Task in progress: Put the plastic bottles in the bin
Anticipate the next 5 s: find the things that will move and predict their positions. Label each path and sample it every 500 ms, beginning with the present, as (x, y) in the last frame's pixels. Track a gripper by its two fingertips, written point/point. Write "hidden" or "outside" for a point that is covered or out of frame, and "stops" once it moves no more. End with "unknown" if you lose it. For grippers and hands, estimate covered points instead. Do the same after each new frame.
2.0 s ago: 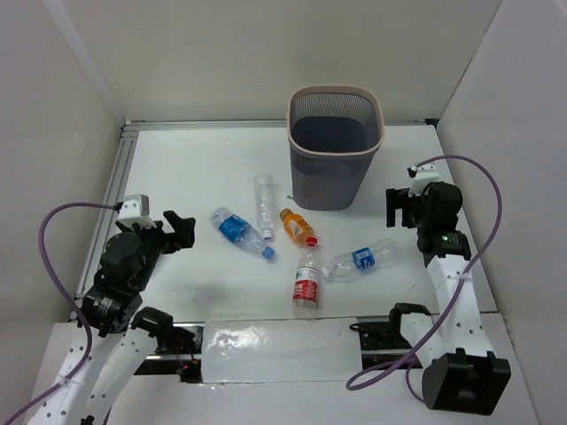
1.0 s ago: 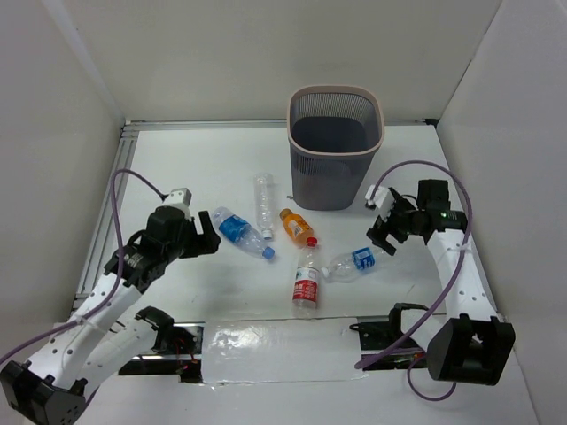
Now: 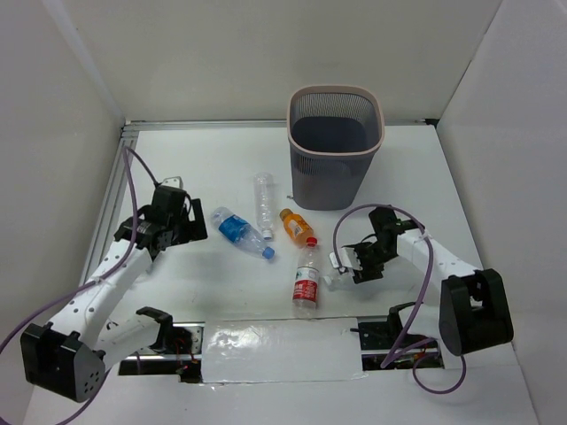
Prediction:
blue-label bottle with white cap: (360, 264) (341, 210) (303, 131) (325, 138) hidden hidden hidden hidden hidden hidden hidden
blue-label bottle with blue cap: (241, 232) (241, 232) (241, 232) (241, 232) (241, 232) (242, 233) (259, 192) (293, 104) (332, 120) (332, 146) (331, 146)
robot's left gripper: (171, 236)/(201, 231) (151, 216)/(182, 209) (139, 218)/(170, 208) (206, 223)/(232, 215) (230, 244)/(253, 226) (238, 248)/(259, 232) (247, 225)/(253, 221) (291, 120)/(298, 118) (326, 100)/(350, 97) (283, 108)/(319, 105) (180, 242)/(210, 227)
robot's right gripper: (359, 279)/(352, 262) (337, 220)/(332, 200) (285, 140)/(288, 117) (319, 105)/(340, 78) (363, 109)/(375, 95) (360, 166)/(375, 147) (363, 190)/(364, 188) (355, 232)/(356, 227) (351, 265)/(355, 231) (340, 284)/(327, 253) (318, 285)/(295, 267)

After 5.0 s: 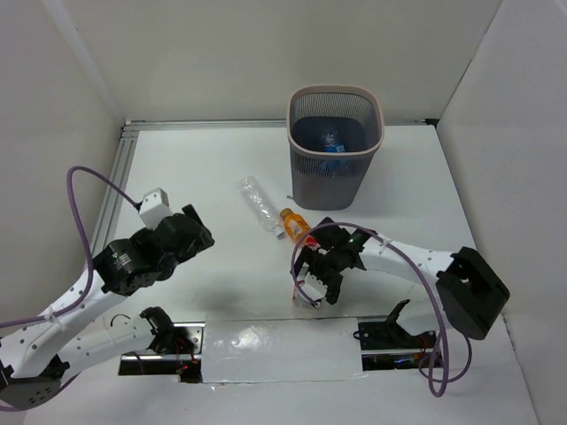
red-label bottle: (307, 279) (275, 259) (268, 153) (309, 135) (315, 151) stops
bottle with green and white label: hidden hidden hidden (146, 254) (146, 254) (146, 254) (146, 254) (144, 258) (167, 221) (261, 123) (316, 94)
robot's left gripper: (178, 246)/(208, 231) (169, 263)/(196, 242) (169, 265)/(196, 244) (177, 257)/(202, 234) (142, 247)/(156, 219) (152, 256)/(153, 226) (149, 255)/(140, 228) (150, 268)/(141, 247) (168, 230)/(173, 213) (261, 124)/(276, 118) (315, 102)/(334, 99)
robot's right gripper: (318, 286)/(295, 268) (293, 271)/(282, 260) (249, 162)/(250, 141) (307, 119)/(326, 90) (348, 121)/(361, 103) (359, 144)/(362, 138) (371, 153)/(374, 147) (367, 162)/(377, 143) (371, 166)/(375, 157) (365, 182)/(367, 179) (355, 216)/(362, 190)

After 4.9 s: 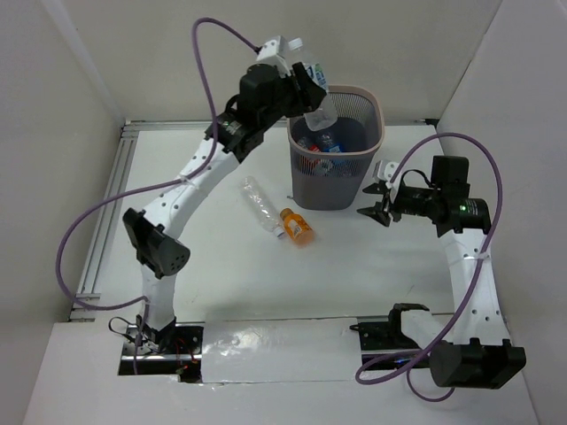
bottle with green and white label: (312, 86) (338, 140) (343, 151) stops
small orange bottle: (297, 228) (297, 228) (297, 228) (294, 228) (289, 225) (291, 224) (290, 226) (288, 226) (285, 223) stops
robot's left gripper: (307, 95)/(324, 92) (310, 96)/(341, 92) (219, 160)/(251, 157) (194, 247)/(222, 237) (203, 249)/(232, 240) (208, 252)/(236, 243) (205, 255)/(233, 245) (205, 255)/(234, 246) (204, 259)/(232, 250) (202, 259)/(230, 251) (200, 264)/(227, 255)
robot's right gripper: (357, 210)/(362, 191) (333, 239)/(335, 208) (291, 249)/(298, 222) (293, 247)/(308, 228) (290, 246)/(306, 226) (276, 233)/(296, 217) (275, 238)/(297, 225) (278, 239)/(299, 227) (288, 241)/(299, 212) (311, 249)/(299, 222) (298, 244)/(282, 220)

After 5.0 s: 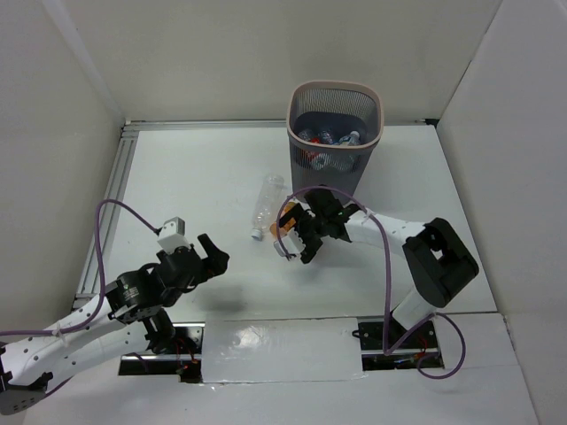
small orange bottle: (284, 220) (279, 213) (281, 212) hidden (257, 188) (315, 114) (317, 147) (311, 158) stops
clear unlabelled bottle: (266, 206) (266, 208) (264, 204) (261, 203) (260, 203) (260, 203) (260, 203) (260, 203) (254, 177) (289, 91) (321, 97)
robot's left gripper: (200, 264)/(227, 255) (198, 265)/(224, 255) (196, 265)/(223, 256) (199, 264)/(225, 255) (206, 259)/(234, 252) (220, 224)/(249, 220) (234, 204)/(262, 202) (246, 205)/(273, 205) (246, 191)/(261, 190) (273, 98)/(291, 97) (312, 98)/(339, 96)
robot's right gripper: (298, 244)/(282, 220) (286, 232)/(271, 209) (285, 231)/(272, 213) (286, 239)/(274, 223) (254, 216)/(243, 191) (299, 100)/(309, 78) (336, 105)/(354, 84) (376, 126)/(392, 110) (377, 136)/(382, 131) (375, 157)/(379, 152) (374, 177)/(385, 164)

